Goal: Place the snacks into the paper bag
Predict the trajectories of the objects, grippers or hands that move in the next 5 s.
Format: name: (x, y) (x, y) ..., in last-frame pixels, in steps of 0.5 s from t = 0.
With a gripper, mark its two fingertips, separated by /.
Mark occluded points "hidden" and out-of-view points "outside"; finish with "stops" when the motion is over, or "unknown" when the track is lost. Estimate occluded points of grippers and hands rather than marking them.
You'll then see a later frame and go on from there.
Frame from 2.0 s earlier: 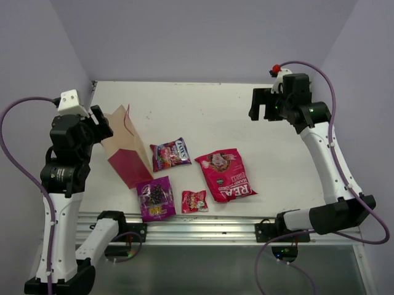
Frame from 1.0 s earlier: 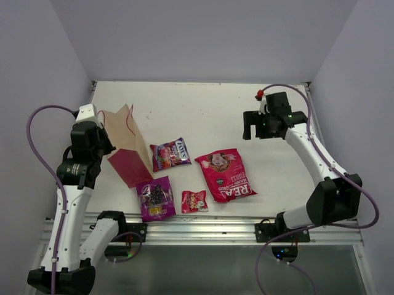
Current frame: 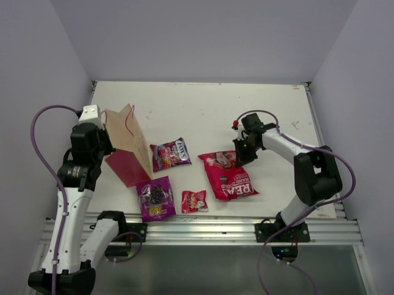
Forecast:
brown and pink paper bag: (127, 146) (135, 144) (142, 142) (144, 142) (144, 145) (138, 148) (135, 149) (133, 150) stops
large red crisp bag: (228, 175) (223, 106) (182, 69) (148, 77) (142, 103) (131, 118) (127, 118) (126, 122) (130, 128) (127, 129) (126, 130)
robot's left gripper: (107, 139)/(107, 139) (120, 136)/(120, 136) (131, 133)/(131, 133) (131, 132)/(131, 132) (128, 133)/(128, 133) (126, 135)/(126, 135) (124, 136)/(124, 136) (122, 141)/(122, 141) (120, 142)/(120, 142) (117, 142)/(117, 142) (113, 141)/(113, 141)
robot's right gripper: (237, 166)/(237, 166) (232, 104)/(232, 104) (191, 55)/(191, 55) (150, 57)/(150, 57) (141, 91)/(142, 91) (121, 116)/(122, 115) (114, 117)/(114, 117) (116, 125)/(117, 125) (129, 133)/(129, 133) (123, 136)/(123, 136) (120, 148)/(137, 130)

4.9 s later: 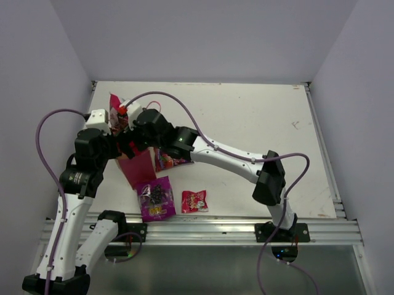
large red crisp bag: (126, 127) (125, 148) (125, 151) (125, 151) (125, 151) (126, 152) (126, 152) (126, 153) (126, 153) hidden hidden
purple grape candy bag: (156, 199) (156, 199) (156, 199) (157, 198) (164, 181) (158, 109) (129, 98) (112, 89) (109, 103) (124, 127) (130, 135)
robot's left gripper: (114, 141)/(114, 141) (104, 139)/(104, 139) (103, 141)/(103, 141) (103, 142)/(103, 142) (104, 142)/(104, 142) (105, 142)/(105, 142) stops
robot's right gripper: (121, 147)/(136, 131) (156, 147)/(173, 125) (169, 202)/(179, 185) (163, 206)/(169, 194) (179, 189)/(180, 189) (165, 111)/(165, 110) (133, 111)/(133, 110) (117, 91)/(117, 90) (123, 132)/(123, 132) (120, 138)/(138, 116) (176, 164)/(193, 148)

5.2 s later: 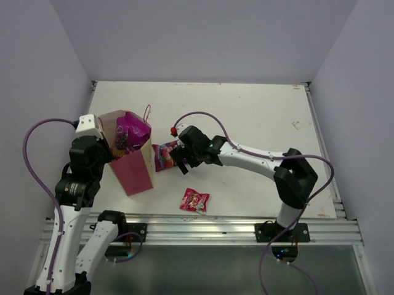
Fox's berry candy bag: (172, 154) (174, 154) (171, 143) (150, 87) (126, 138) (123, 141) (126, 139) (126, 138) (126, 138) (124, 139) (123, 142)
small red snack packet: (195, 201) (195, 201) (195, 201) (195, 201) (195, 201) (195, 201) (195, 201) (194, 201) (190, 194) (163, 140) (132, 126)
robot's left gripper: (107, 144)/(107, 144) (103, 148)/(103, 148) (102, 148)/(102, 148) (103, 147)/(103, 147) (103, 147)/(103, 147) (103, 149)/(103, 149) (105, 146)/(105, 146) (105, 146)/(105, 146) (105, 146)/(105, 146) (99, 149)/(99, 149) (99, 150)/(99, 150)
robot's right gripper: (181, 168)/(198, 155) (171, 156)/(185, 146) (184, 151)/(186, 150) (156, 86)/(159, 84) (129, 135)/(130, 133) (133, 142)/(148, 122) (196, 191)/(210, 174) (192, 200)/(204, 185) (199, 199)/(199, 199) (172, 121)/(172, 121) (138, 116)/(138, 116)

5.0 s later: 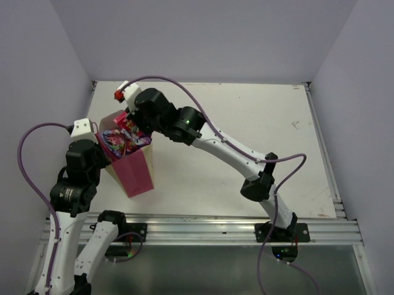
brown and pink paper bag: (127, 152) (125, 154) (126, 153) (127, 152) (127, 152) (128, 152) (140, 151) (169, 150) (189, 148) (196, 148) (199, 147)
purple grape candy bag: (132, 140) hidden hidden (133, 138) (134, 138) (134, 138) (146, 138) (176, 136) (196, 135) (203, 136) (208, 137)
Fox's berry candy bag: (122, 142) (117, 147) (117, 146) (117, 145) (118, 144) (118, 144) (129, 143) (156, 141) (178, 139) (186, 140) (190, 138)
small red snack packet: (130, 125) (125, 138) (129, 143) (132, 146) (134, 144) (135, 144) (146, 144) (172, 144) (195, 144) (201, 148) hidden
robot's left gripper: (99, 150)/(99, 150) (98, 152)/(98, 152) (98, 151)/(98, 151) (101, 147)/(101, 147) (101, 146)/(101, 146) (101, 146)/(101, 146) (109, 143)/(109, 143) (137, 145)/(137, 145) (167, 140)/(167, 140) (169, 128)/(179, 129) (164, 88)/(179, 89)
robot's right gripper: (138, 120)/(138, 120) (132, 136)/(132, 136) (120, 159)/(133, 136) (182, 96)/(207, 82) (149, 128)/(167, 115) (145, 135)/(158, 125) (158, 132)/(158, 132) (195, 136)/(195, 136) (220, 130)/(221, 130) (210, 138)/(232, 127) (230, 109)/(259, 102)

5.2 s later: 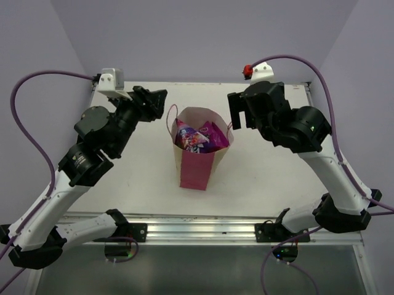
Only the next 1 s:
Fox's berry candy bag: (191, 137) (183, 139) (182, 140)
robot's left gripper: (150, 89)/(165, 90) (144, 93)/(160, 93) (137, 95)/(154, 94)

